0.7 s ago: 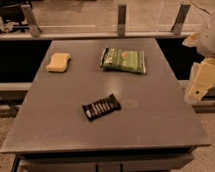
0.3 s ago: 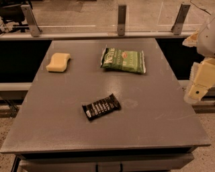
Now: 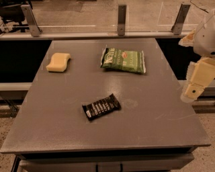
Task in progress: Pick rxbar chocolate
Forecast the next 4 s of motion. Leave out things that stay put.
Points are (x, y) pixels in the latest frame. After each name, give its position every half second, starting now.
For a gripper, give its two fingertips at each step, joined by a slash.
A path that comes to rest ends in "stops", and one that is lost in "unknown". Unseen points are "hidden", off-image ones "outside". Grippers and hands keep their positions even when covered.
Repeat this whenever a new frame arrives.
black chocolate RXBAR: (101, 107) (101, 107) (101, 107) (101, 107) (101, 107) (100, 104) (98, 101) (91, 96) (84, 91)
robot gripper: (186, 100)/(189, 79) (152, 103)/(151, 83) (128, 109)/(125, 89) (115, 114)/(110, 95) (112, 115)/(107, 97) (109, 110)/(105, 96) (106, 105)/(103, 95) (100, 100)/(96, 90) (94, 94)/(89, 84)

